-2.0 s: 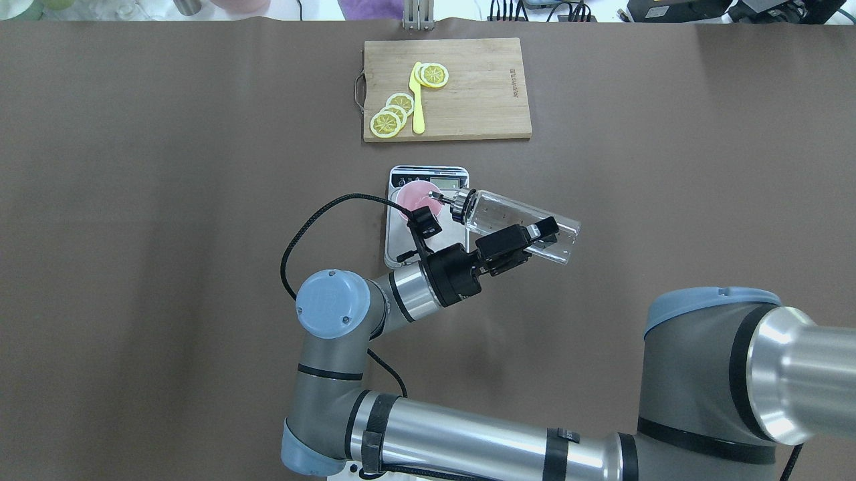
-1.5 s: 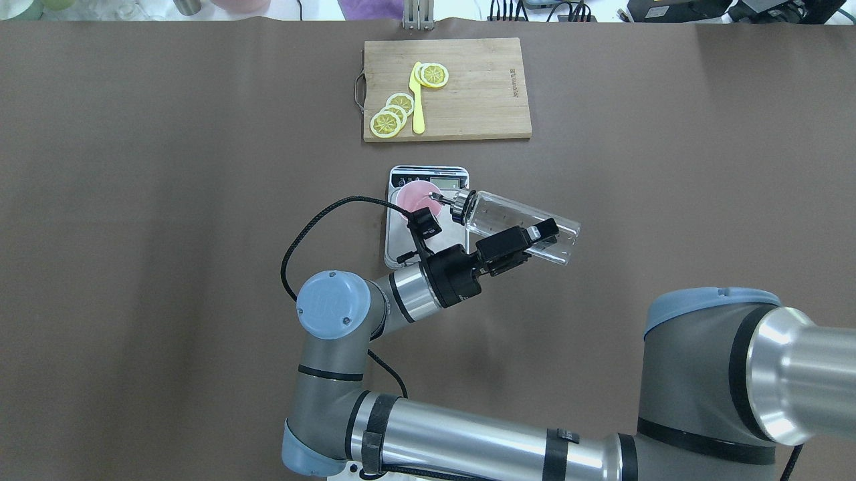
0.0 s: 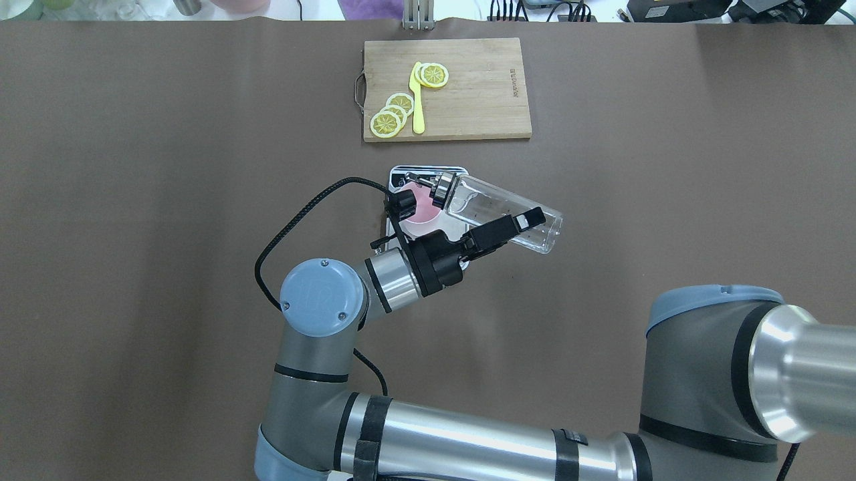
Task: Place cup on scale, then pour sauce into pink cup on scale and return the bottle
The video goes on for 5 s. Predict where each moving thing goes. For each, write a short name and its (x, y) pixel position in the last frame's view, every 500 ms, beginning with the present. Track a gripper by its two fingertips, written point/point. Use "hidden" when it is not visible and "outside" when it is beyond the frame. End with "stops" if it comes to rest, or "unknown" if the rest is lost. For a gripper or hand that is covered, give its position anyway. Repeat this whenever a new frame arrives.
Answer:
clear glass bottle with metal spout: (498, 212) (515, 200) (552, 180) (609, 146) (636, 126) (663, 105) (672, 106) (670, 121) (669, 135) (647, 152) (622, 161)
robot's right gripper: (531, 223)/(543, 214) (542, 212)/(567, 202) (569, 198)/(609, 184) (600, 174)/(649, 157) (615, 143)/(663, 123) (648, 131)/(693, 108) (647, 136)/(687, 118) (638, 147)/(675, 133) (632, 159)/(665, 150) (612, 177)/(644, 170) (592, 177)/(624, 171)

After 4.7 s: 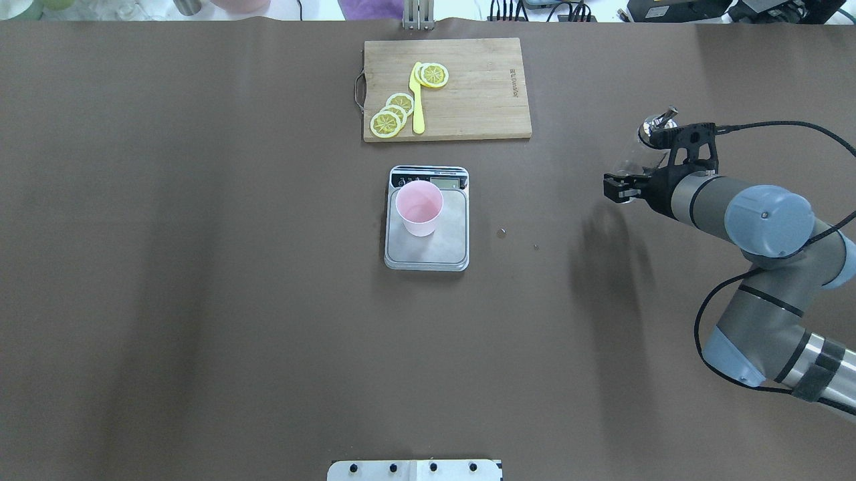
clear glass bottle with metal spout: (638, 159) (613, 164) (601, 175) (594, 186) (591, 194) stops
robot's right gripper: (604, 178)/(636, 171) (585, 179)/(618, 173) (573, 190)/(606, 183) (567, 197)/(600, 191) (565, 205)/(597, 199) (561, 208)/(593, 202) (557, 206)/(598, 201) (555, 206)/(601, 201) (557, 207)/(604, 202) (563, 225)/(610, 221) (566, 264)/(615, 259)

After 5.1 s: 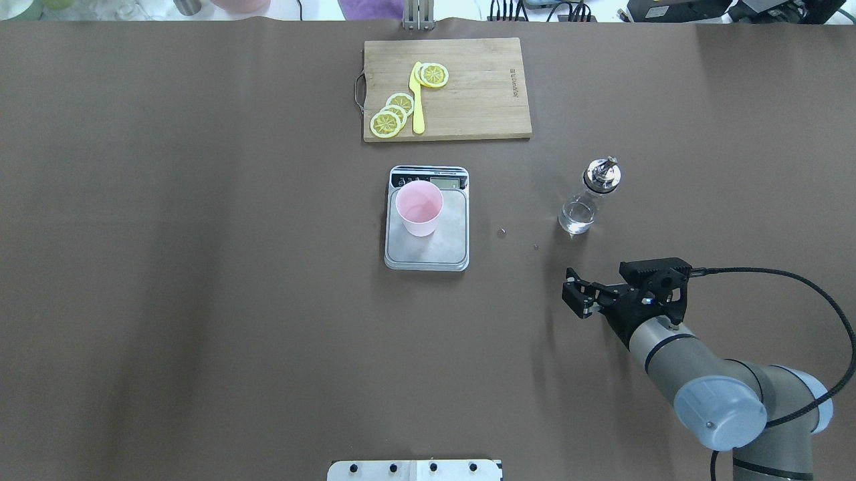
robot's right gripper: (569, 270)/(618, 265) (609, 278)/(660, 272) (671, 240)/(723, 233) (813, 207)/outside outside outside outside outside outside stops

